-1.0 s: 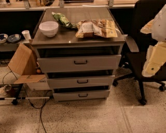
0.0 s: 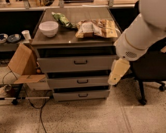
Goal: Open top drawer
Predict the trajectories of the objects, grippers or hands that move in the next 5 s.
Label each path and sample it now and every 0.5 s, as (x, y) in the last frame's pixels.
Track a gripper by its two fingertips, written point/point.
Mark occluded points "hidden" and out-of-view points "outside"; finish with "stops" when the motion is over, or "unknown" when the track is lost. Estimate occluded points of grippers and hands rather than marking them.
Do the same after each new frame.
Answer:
grey drawer with black handle: (79, 59) (79, 59) (79, 59) (79, 59) (79, 59) (79, 59) (79, 61) (79, 63) (79, 64) (80, 65) (80, 67)
robot gripper with yellow fingers: (112, 84)/(110, 80) (99, 80)/(98, 77) (87, 77)/(86, 74) (77, 74)/(77, 72) (75, 75)/(74, 71) (74, 74)/(74, 69) (76, 71)/(77, 68) (78, 73)/(78, 70) (81, 79)/(81, 75) (87, 85)/(86, 81) (92, 91)/(92, 86)

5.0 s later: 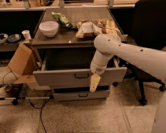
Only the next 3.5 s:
grey drawer with black handle: (80, 67) (80, 70) (80, 73) (80, 74) (80, 74) (81, 76) (81, 79) (81, 80)
robot gripper with yellow fingers: (92, 91)/(92, 86) (95, 89)/(94, 85) (98, 88)/(97, 84) (103, 93)/(102, 89) (109, 99)/(107, 94) (110, 101)/(108, 97) (111, 104)/(110, 99) (112, 105)/(110, 101)

